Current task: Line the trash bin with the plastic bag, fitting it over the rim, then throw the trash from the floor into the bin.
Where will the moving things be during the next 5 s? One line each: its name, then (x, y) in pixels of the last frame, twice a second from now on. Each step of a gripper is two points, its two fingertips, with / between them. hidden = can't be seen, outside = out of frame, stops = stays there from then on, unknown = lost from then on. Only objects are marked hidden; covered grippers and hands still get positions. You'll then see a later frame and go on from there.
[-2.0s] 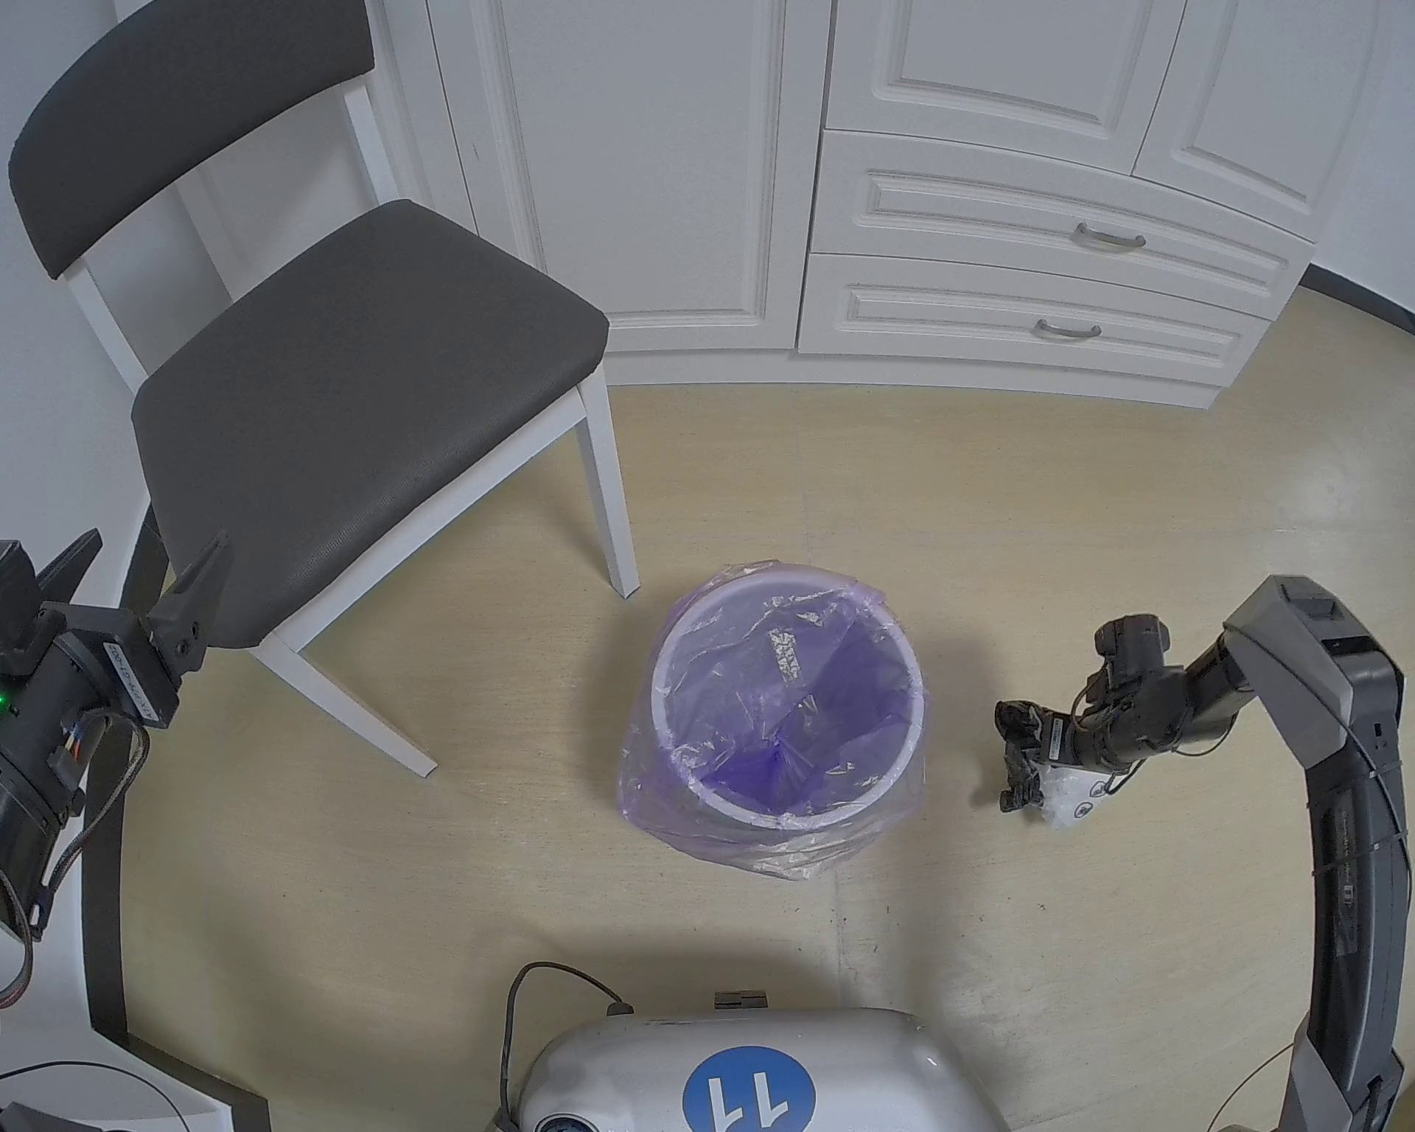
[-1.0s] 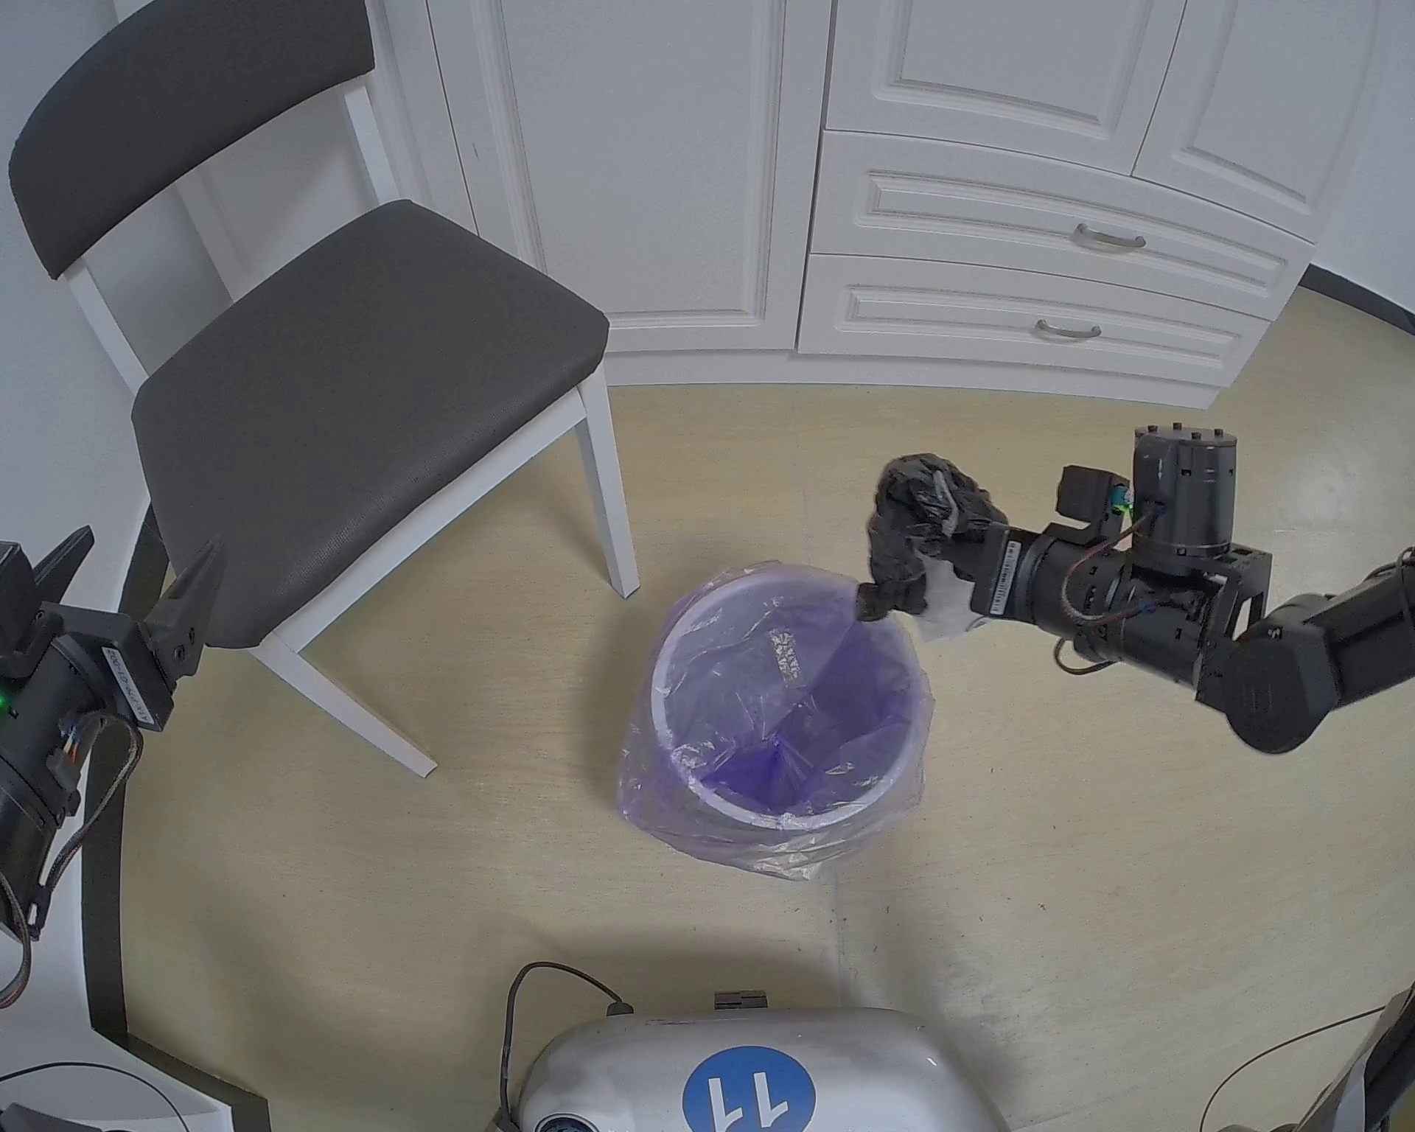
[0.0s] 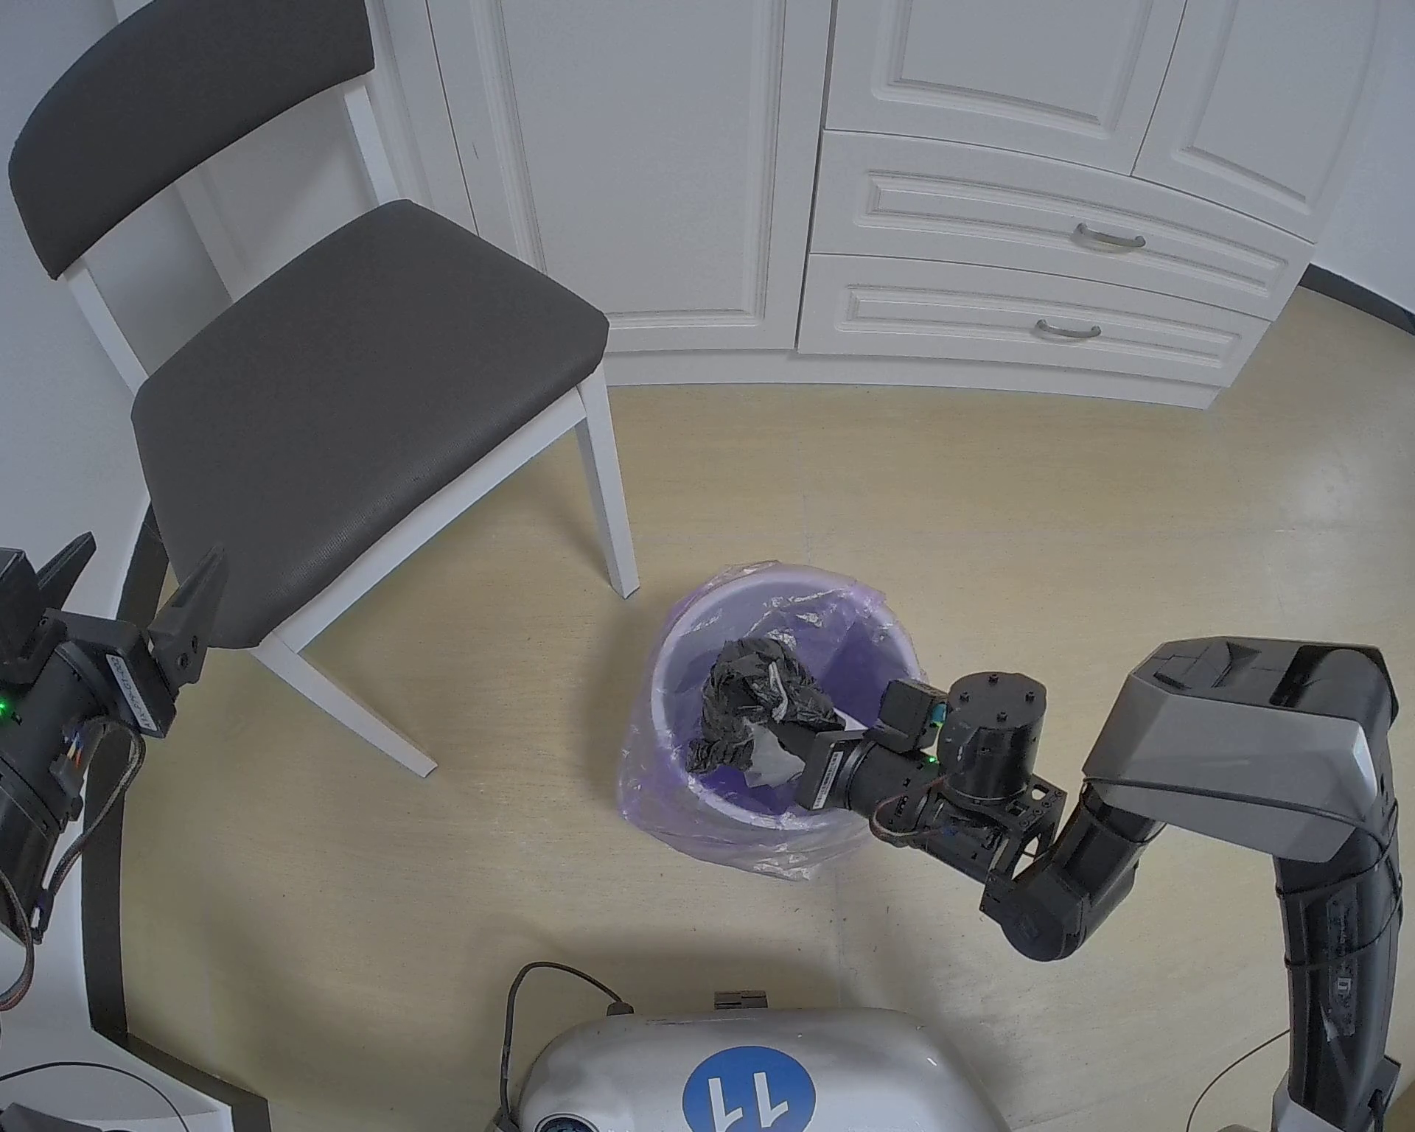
crumpled black plastic with white label: (761, 710) (763, 707) (765, 704) (773, 687) (788, 673) (781, 701) (795, 688) (803, 686) stops
robot's left gripper: (96, 550)/(221, 561) (100, 553)/(226, 567) (117, 564)/(244, 580) (128, 566)/(257, 583) stops
robot's right gripper: (772, 723)/(776, 722) (745, 736)/(749, 737) (775, 707)/(778, 708) (783, 720)/(787, 720) (803, 679)/(807, 680) (789, 709)/(793, 710) (763, 693)/(825, 701) (763, 672)/(838, 683) (762, 620)/(840, 633) (770, 610)/(846, 624) (849, 590)/(924, 613)

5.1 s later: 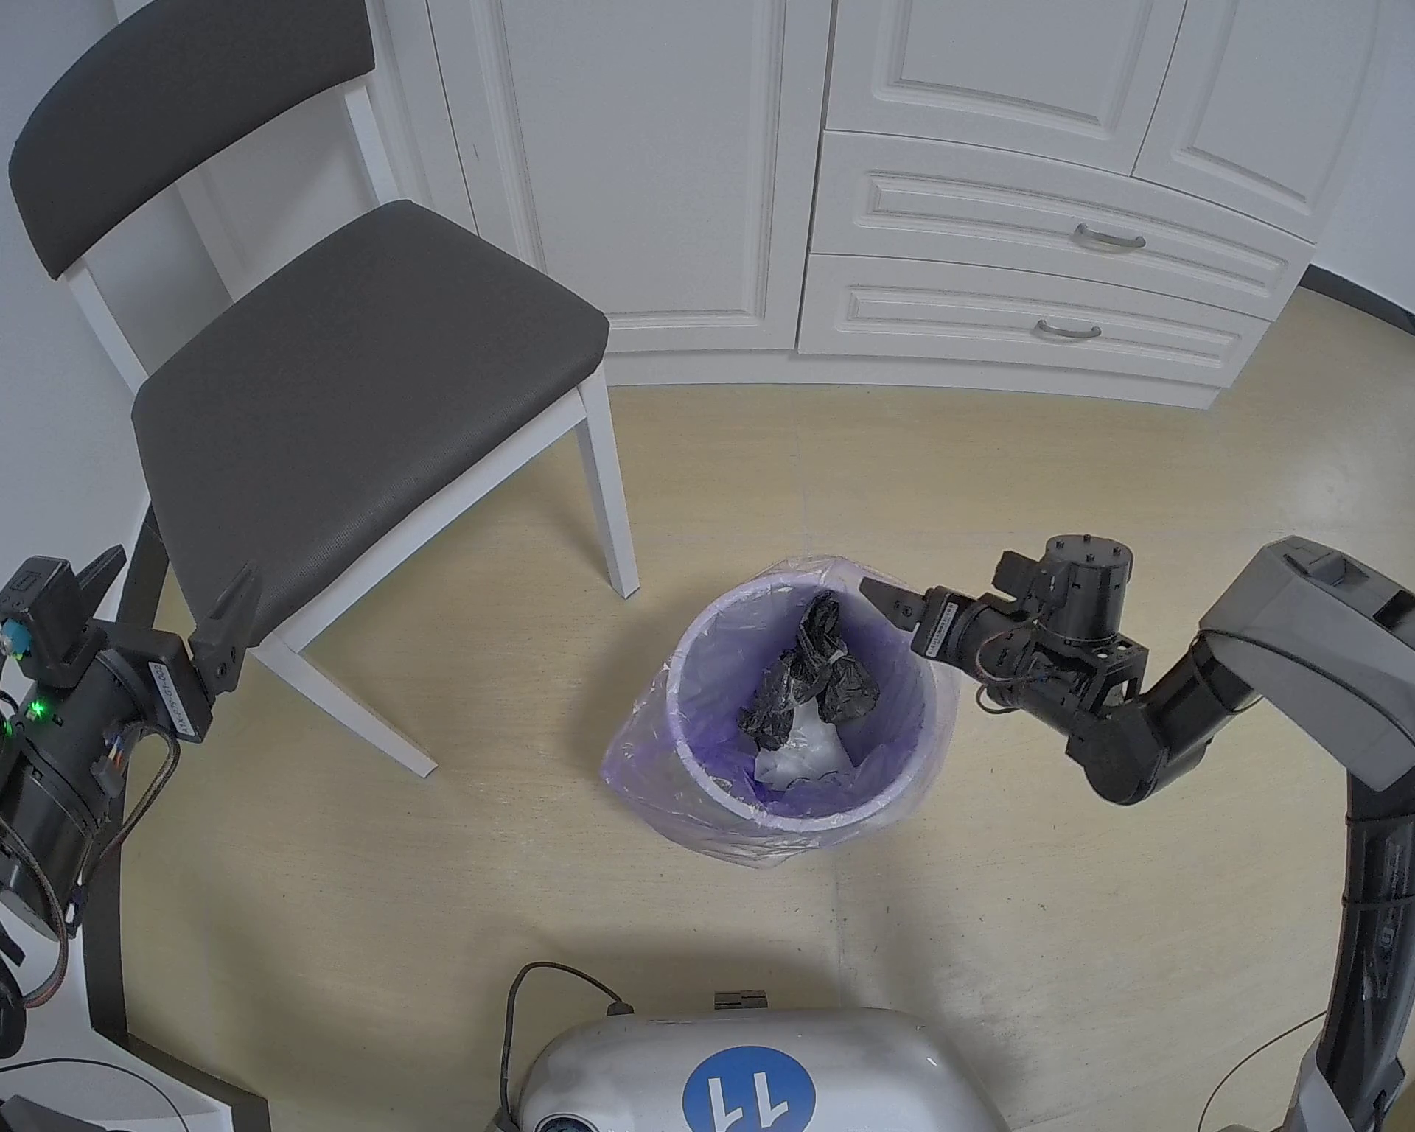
robot's left gripper: (127, 562)/(256, 578) (128, 566)/(257, 583) (127, 565)/(256, 581) (128, 565)/(256, 582) (124, 562)/(252, 578) (111, 555)/(239, 570) (121, 576)/(249, 597) (131, 593)/(259, 613) (41, 521)/(153, 530) outside outside
robot's right gripper: (868, 586)/(943, 609) (918, 596)/(991, 616) (923, 636)/(994, 653) (905, 673)/(975, 688) (949, 623)/(1020, 641) (999, 611)/(1074, 622) (1071, 596)/(1149, 607) (1220, 642)/(1287, 660) (1408, 564)/outside outside outside

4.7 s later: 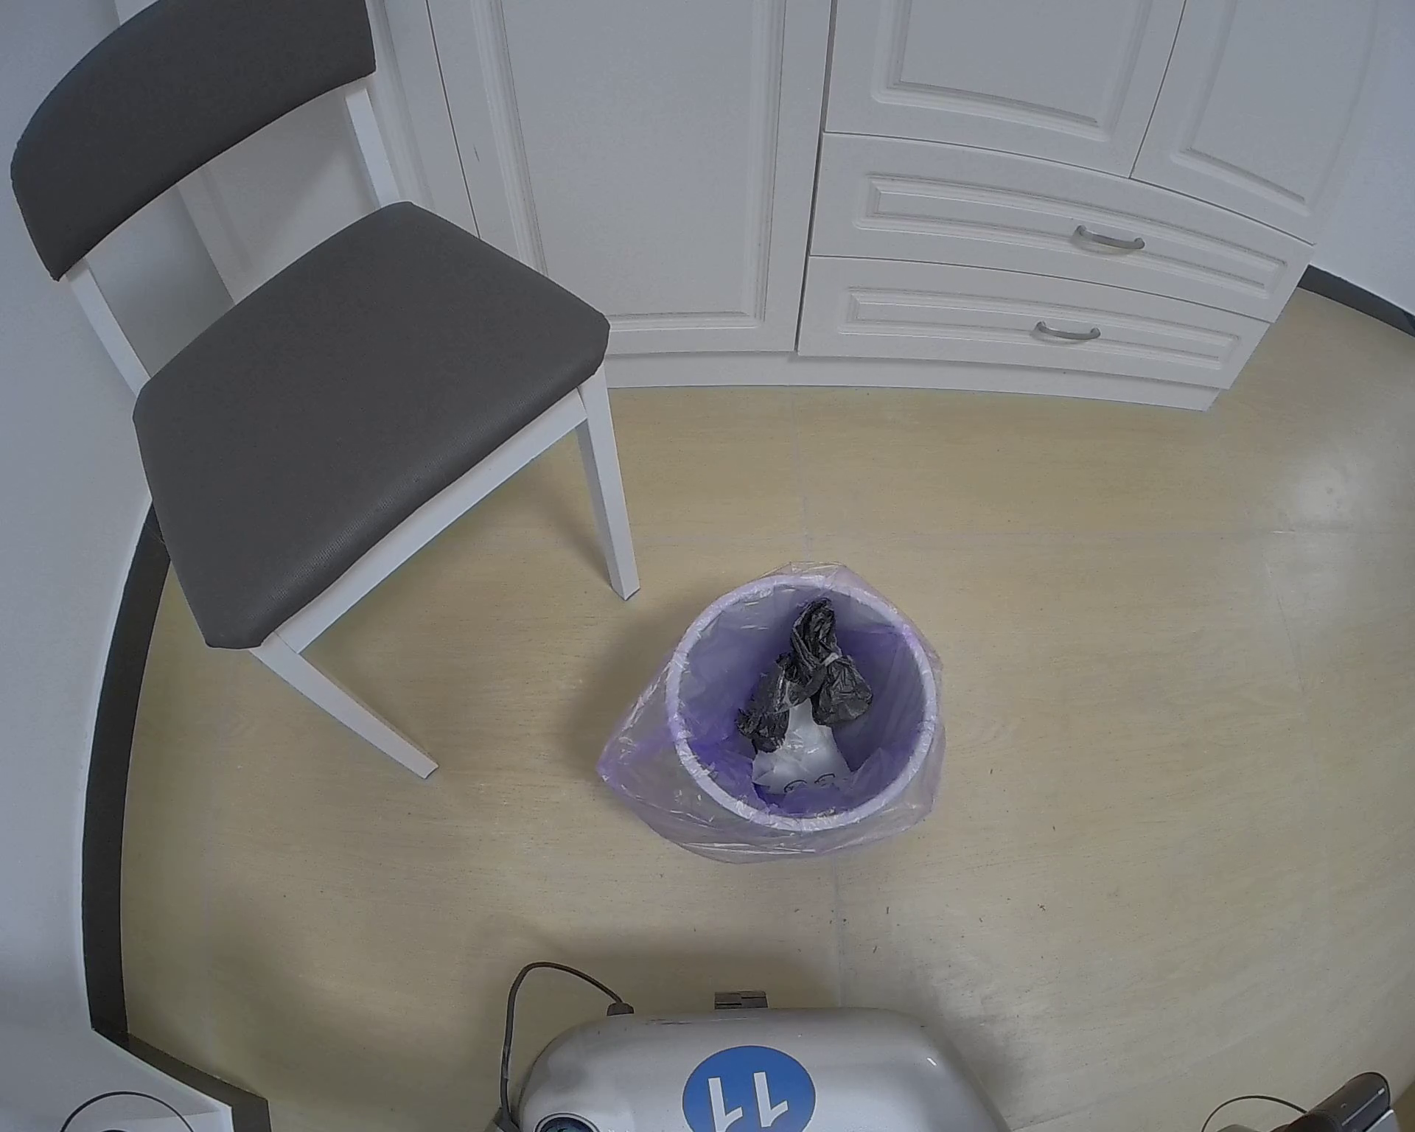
robot's left gripper: outside outside outside outside outside outside/(13, 900) (56, 947)/(161, 1001) stops
robot's right gripper: outside outside outside outside outside outside (1401, 880)/outside (1347, 932)/outside (1345, 934)/(1414, 900) (1312, 969)/(1391, 916) (1315, 965)/(1391, 917)

